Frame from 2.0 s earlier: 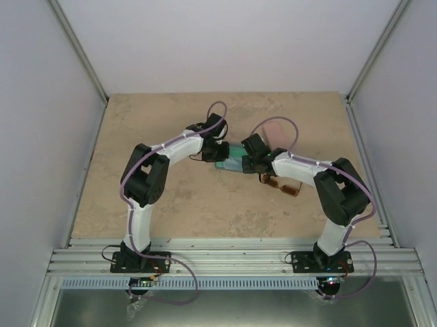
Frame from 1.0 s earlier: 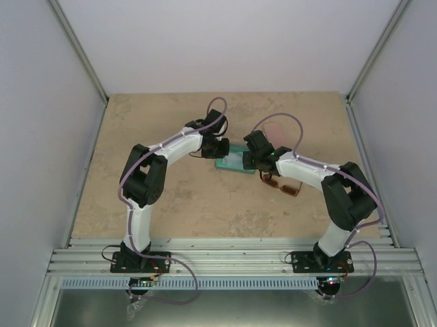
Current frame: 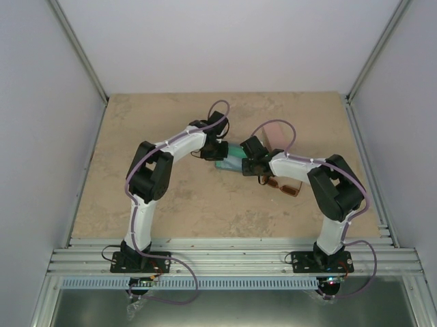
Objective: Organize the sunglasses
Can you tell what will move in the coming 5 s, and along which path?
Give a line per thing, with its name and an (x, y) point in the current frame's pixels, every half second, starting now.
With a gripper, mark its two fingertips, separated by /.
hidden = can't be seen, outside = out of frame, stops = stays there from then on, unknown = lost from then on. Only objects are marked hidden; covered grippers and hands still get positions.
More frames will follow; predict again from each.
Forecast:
robot's left gripper: (219, 159)/(222, 159) (222, 158)/(224, 158) (228, 162)/(230, 162) (219, 164)/(223, 163) (225, 160)/(227, 160) (228, 159)/(229, 159) (223, 159)/(225, 159) (222, 159)/(227, 159) (211, 148)/(223, 145) (207, 151)/(219, 147) (204, 145)/(216, 141)
robot's right gripper: (250, 167)/(252, 167) (248, 161)/(253, 161) (244, 166)/(246, 166) (246, 164)/(250, 164) (243, 159)/(249, 158) (236, 159)/(239, 158) (236, 160)/(240, 160) (240, 158)/(251, 157) (291, 157)/(303, 160) (300, 181)/(307, 183) (299, 183)/(300, 184)

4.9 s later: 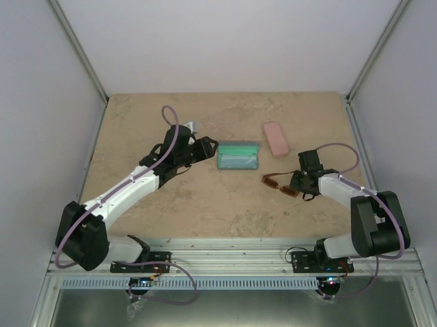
brown sunglasses: (281, 185) (269, 157) (262, 127) (256, 129) (255, 128) (254, 132) (255, 140) (258, 149) (253, 142) (254, 154) (248, 157)
robot's left gripper: (205, 148)/(217, 143) (210, 141)/(220, 140) (234, 136)/(240, 145) (247, 132)/(251, 140) (254, 135)/(255, 138) (254, 136)/(255, 137) (254, 147)/(254, 148) (256, 156)/(256, 157) (250, 146)/(250, 147) (250, 159)/(250, 160) (251, 151)/(251, 152)
robot's right gripper: (299, 184)/(301, 184) (282, 157)/(283, 158) (264, 129)/(264, 129) (254, 130)/(254, 130) (252, 130)/(252, 130) (252, 129)/(254, 134) (266, 123)/(270, 122) (248, 141)/(250, 137) (264, 133)/(269, 133) (243, 148)/(247, 144) (259, 136)/(272, 137)

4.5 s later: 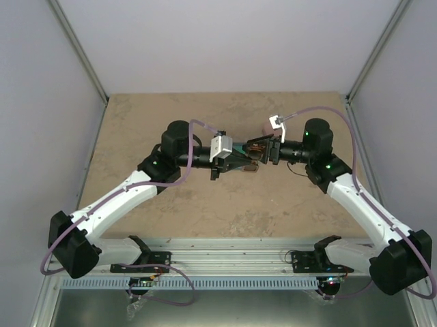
brown sunglasses: (254, 155) (248, 157) (242, 158) (238, 159) hidden hidden hidden hidden (238, 159) stops
robot's left gripper: (250, 159)/(250, 160) (251, 150)/(251, 151) (244, 155)/(244, 156) (239, 163)/(239, 163) (236, 162)/(237, 163) (240, 164)/(240, 164) (240, 165)/(240, 166) (241, 161)/(241, 166) (239, 155)/(240, 161) (239, 146)/(243, 157) (221, 111)/(235, 117)
robot's right gripper: (243, 148)/(247, 143) (262, 135)/(275, 136) (284, 156)/(298, 162) (282, 162)/(296, 169) (280, 163)/(294, 169) (279, 163)/(293, 169) (279, 163)/(293, 169) (279, 164)/(292, 170) (278, 164)/(292, 170) (278, 163)/(291, 168) (259, 176)/(269, 178)

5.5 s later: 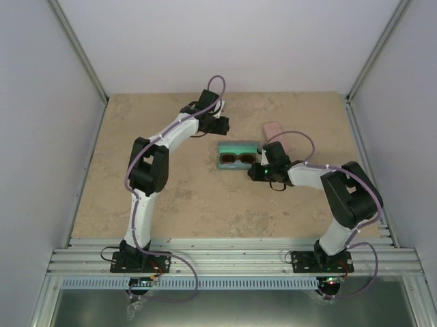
teal glasses case: (238, 155) (236, 151) (236, 151) (234, 151) (234, 152) (234, 153) (234, 153) (235, 152) (240, 151) (248, 147) (250, 146)
robot's left gripper: (216, 127)/(228, 129) (220, 130)/(231, 131) (229, 138)/(234, 137) (228, 140)/(234, 139) (230, 144)/(237, 143) (215, 135)/(234, 134) (161, 142)/(184, 132) (162, 159)/(184, 148) (167, 158)/(188, 148) (171, 157)/(192, 146) (178, 158)/(198, 146)
robot's right gripper: (249, 173)/(255, 173) (251, 158)/(256, 159) (247, 156)/(251, 157) (245, 155)/(250, 157) (244, 155)/(248, 156) (250, 153)/(261, 155) (216, 148)/(238, 146) (232, 162)/(254, 156) (237, 165)/(256, 160) (243, 161)/(262, 158) (247, 159)/(269, 158)

